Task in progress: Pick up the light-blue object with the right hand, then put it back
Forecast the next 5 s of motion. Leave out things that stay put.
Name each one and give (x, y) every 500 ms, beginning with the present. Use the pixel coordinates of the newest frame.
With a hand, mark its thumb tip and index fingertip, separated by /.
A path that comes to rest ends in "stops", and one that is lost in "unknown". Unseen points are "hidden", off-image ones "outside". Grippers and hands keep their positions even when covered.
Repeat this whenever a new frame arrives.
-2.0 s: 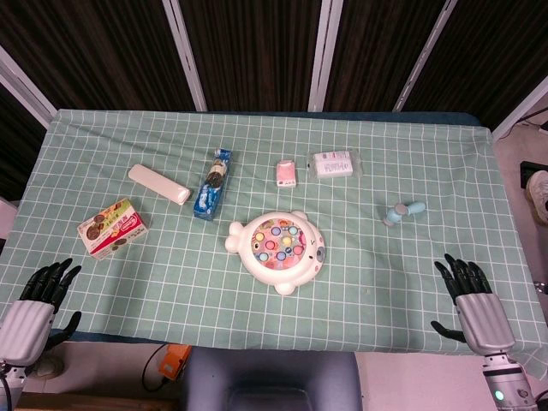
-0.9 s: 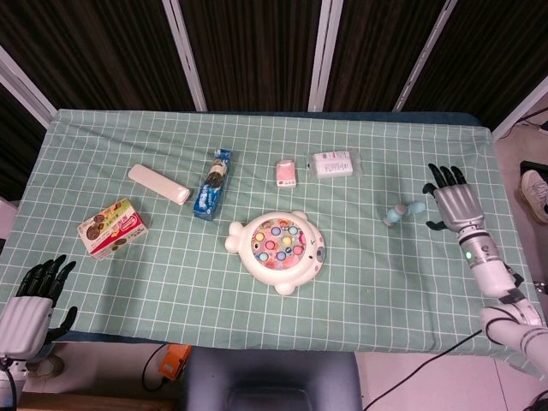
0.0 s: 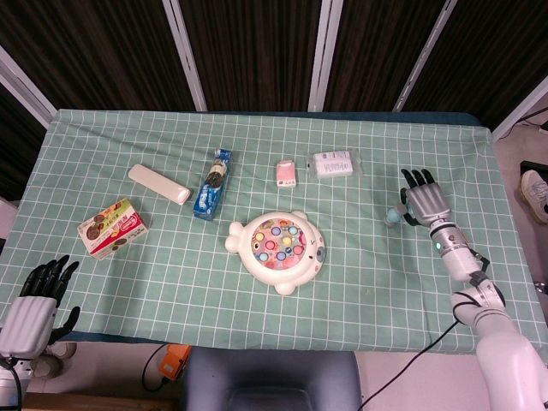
light-blue toy hammer: (403, 212) (403, 212) (403, 212) (403, 211) (403, 211) (403, 211) (403, 211) (399, 210) (394, 202) (355, 208) (302, 224)
right robot hand: (404, 213)/(403, 202) (403, 215)/(402, 204) (402, 215)/(400, 202) (402, 215)/(401, 201) (402, 215)/(401, 201) (402, 215)/(401, 201) (401, 216)/(400, 202) (397, 215)/(396, 200) (391, 210)/(391, 194) (352, 214)/(351, 197) (301, 230)/(294, 216)

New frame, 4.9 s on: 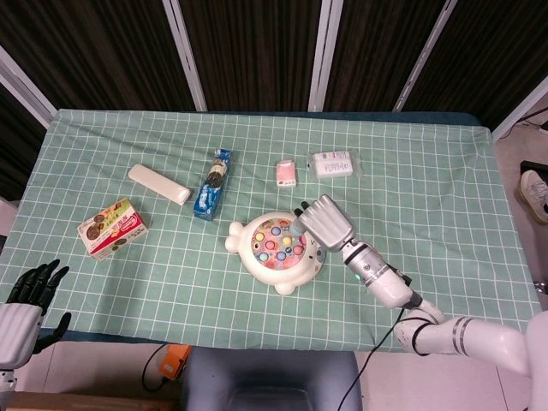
light-blue toy hammer: (305, 223) (293, 228) (298, 228) (308, 231) (317, 237) (342, 226) (372, 215) (396, 214) (395, 221) (398, 223) (398, 225)
left robot hand: (68, 313)/(68, 267) (69, 313)/(69, 267) (69, 313)/(68, 267) (69, 313)/(70, 267) (73, 313)/(74, 268) (73, 314)/(74, 269) (75, 314)/(76, 269) (77, 313)/(80, 269) stops
right robot hand: (303, 229)/(297, 215) (290, 231)/(283, 218) (295, 233)/(288, 219) (306, 237)/(299, 224) (316, 242)/(309, 229) (342, 232)/(336, 216) (371, 222)/(368, 205) (394, 222)/(395, 205) (391, 227)/(393, 212) (395, 229)/(398, 214) (395, 230)/(402, 220)

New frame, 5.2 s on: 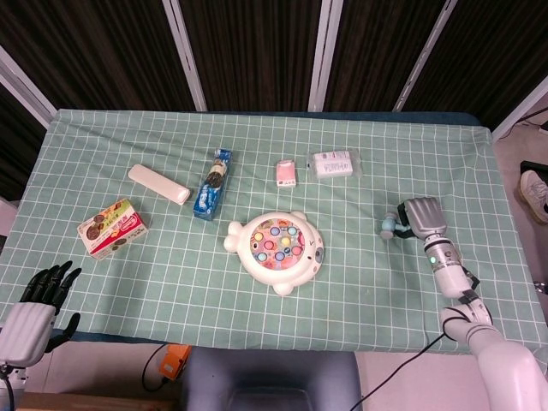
light-blue toy hammer: (397, 226) (398, 224) (402, 223) (408, 222) (410, 218) (414, 215) (415, 213) (415, 211) (416, 207) stops
left robot hand: (78, 313)/(81, 269) (78, 312)/(81, 268) (79, 312)/(82, 267) (80, 311)/(83, 267) (81, 310)/(85, 267) (83, 309)/(87, 265) (85, 307)/(90, 263) stops
right robot hand: (396, 231)/(404, 223) (394, 229)/(405, 220) (400, 229)/(409, 219) (408, 230)/(416, 218) (411, 227)/(419, 214) (415, 224)/(422, 210) (416, 221)/(424, 205) (415, 218)/(424, 202) (415, 213)/(425, 201) stops

